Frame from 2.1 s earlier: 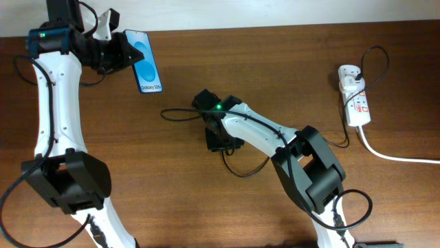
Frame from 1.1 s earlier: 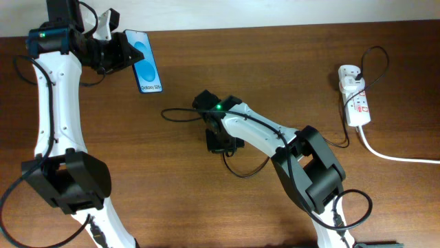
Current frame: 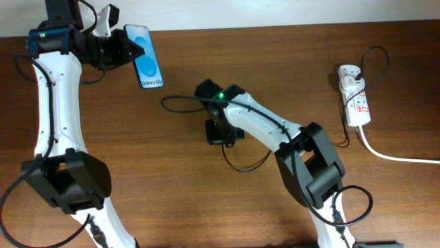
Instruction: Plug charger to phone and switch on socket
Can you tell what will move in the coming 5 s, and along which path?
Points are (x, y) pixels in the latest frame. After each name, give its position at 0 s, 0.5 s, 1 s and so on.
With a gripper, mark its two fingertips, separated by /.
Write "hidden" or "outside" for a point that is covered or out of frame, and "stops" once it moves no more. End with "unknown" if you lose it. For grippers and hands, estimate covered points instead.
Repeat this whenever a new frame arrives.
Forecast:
blue-screen smartphone: (144, 56) (156, 21) (170, 26) (174, 27) (178, 28) (181, 29) (182, 29) (182, 28) (183, 28) (184, 27) (187, 26)
black charger cable: (308, 129) (302, 114) (289, 103) (286, 102) (283, 102) stops
robot's left gripper: (143, 51)/(143, 50) (152, 13)/(152, 12) (166, 14)/(166, 14) (178, 16)/(178, 16) (178, 16)/(178, 16) (178, 16)/(178, 16) (178, 16)/(178, 16) (178, 16)/(178, 16) (178, 16)/(178, 15) stops
robot's right gripper: (222, 142)/(223, 142) (221, 110)/(221, 110) (207, 91)/(207, 91) (195, 84)/(195, 84) (187, 81)/(188, 81) (187, 81)/(188, 81) (186, 80)/(187, 80) (188, 79)/(188, 79) (188, 77)/(188, 77) (190, 74)/(190, 74) (187, 73)/(190, 72)

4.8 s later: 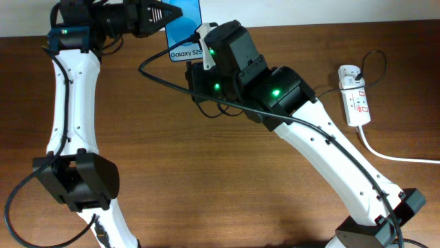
blue-screen smartphone: (184, 26) (191, 26) (192, 26) (204, 70) (207, 96) (203, 106) (204, 109) stops
black charger cable: (280, 99) (283, 99) (292, 105) (294, 120) (295, 125) (295, 128) stops
robot's left gripper: (181, 14)/(181, 14) (187, 15)/(187, 15) (188, 14)/(188, 14) (200, 60)/(200, 60) (208, 91)/(208, 91) (205, 102)/(205, 101) (200, 105)/(208, 103) (167, 82)/(195, 77) (137, 72)/(168, 67) stops
robot's right gripper: (188, 73)/(190, 73) (174, 73)/(201, 66) (209, 73)/(245, 69) (254, 67)/(286, 71) (285, 77)/(320, 85) (284, 77)/(319, 86) (284, 77)/(319, 86) (323, 76)/(357, 90) (389, 92)/(412, 117) (366, 93)/(390, 113) (364, 92)/(386, 112)

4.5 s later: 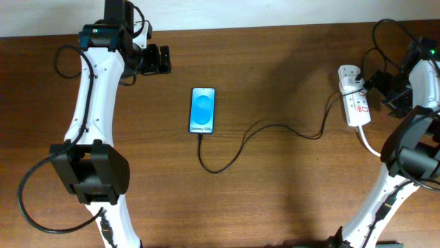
robot's left gripper: (139, 71)/(170, 67) (139, 72)/(170, 67) (139, 72)/(170, 67) (140, 72)/(171, 67) (145, 70)/(177, 66) stops
robot's right gripper: (366, 93)/(390, 113) (364, 92)/(386, 112) (362, 83)/(379, 106) (367, 93)/(386, 116) (367, 93)/(387, 113) (363, 92)/(383, 112) (361, 94)/(382, 112) (361, 94)/(383, 113) (361, 94)/(384, 112) (358, 96)/(382, 114) (367, 96)/(389, 117)

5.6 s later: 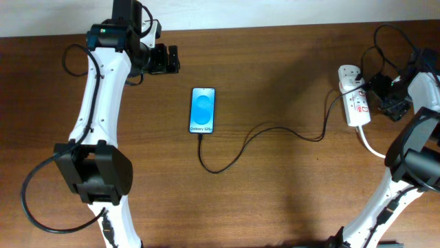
robot's left gripper: (148, 70)/(179, 66) (148, 70)/(179, 66) (148, 70)/(179, 66) (148, 70)/(179, 66) (148, 70)/(179, 66) (148, 70)/(179, 66) (148, 70)/(179, 66) (148, 70)/(179, 66) (148, 70)/(179, 66) (130, 107)/(165, 105) (112, 150)/(152, 152)
robot's right gripper: (362, 92)/(383, 113) (355, 102)/(376, 124) (356, 116)/(388, 140) (342, 150)/(375, 173) (316, 161)/(353, 159) (309, 149)/(344, 147) stops

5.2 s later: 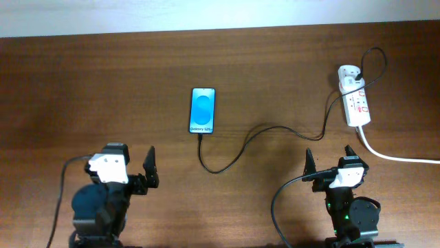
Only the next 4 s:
robot's left gripper: (112, 147)/(151, 148) (107, 153)/(145, 150) (104, 161)/(140, 154) stops

